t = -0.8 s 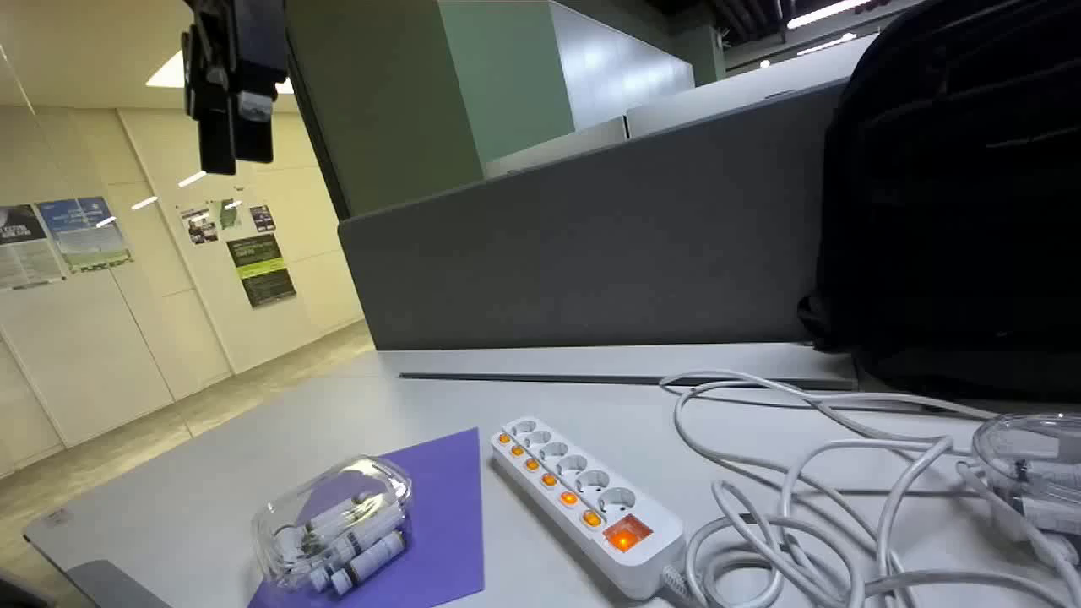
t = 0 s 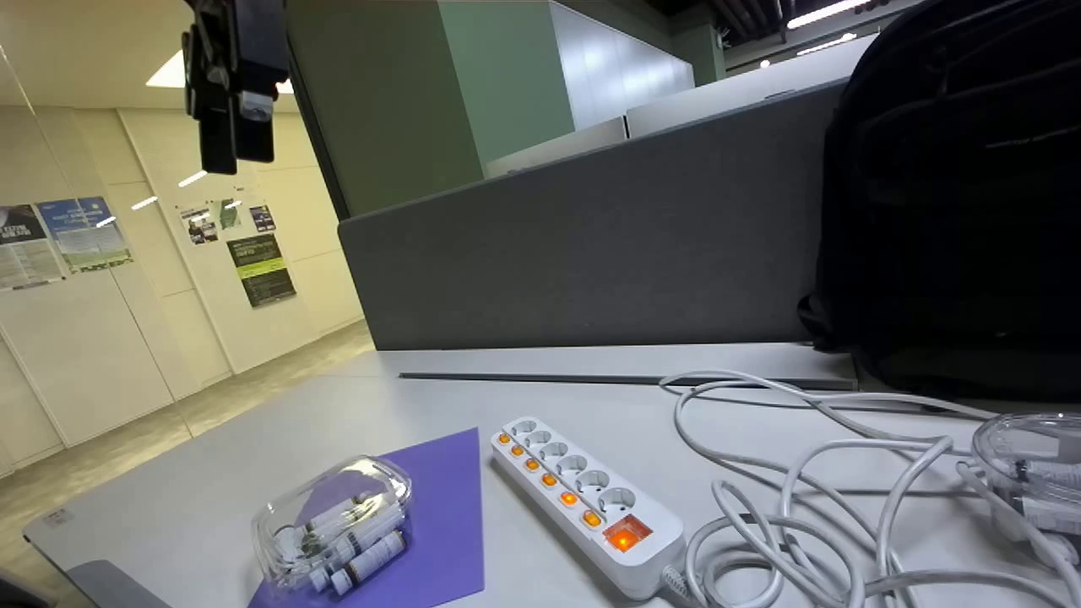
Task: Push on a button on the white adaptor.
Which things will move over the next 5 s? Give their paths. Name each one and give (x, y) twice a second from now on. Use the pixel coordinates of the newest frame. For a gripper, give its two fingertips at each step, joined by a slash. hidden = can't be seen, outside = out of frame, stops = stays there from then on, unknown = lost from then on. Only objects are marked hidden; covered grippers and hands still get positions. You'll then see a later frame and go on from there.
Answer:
black robot gripper: (220, 171)/(255, 159) (220, 171)/(255, 159) (292, 188)/(333, 182) (387, 218)/(433, 220) (483, 283)/(520, 289) (545, 335)/(563, 339) (576, 366)/(584, 368) (572, 403)/(580, 404) (569, 441)/(576, 440) (566, 471)/(573, 469) (562, 496)/(569, 494)

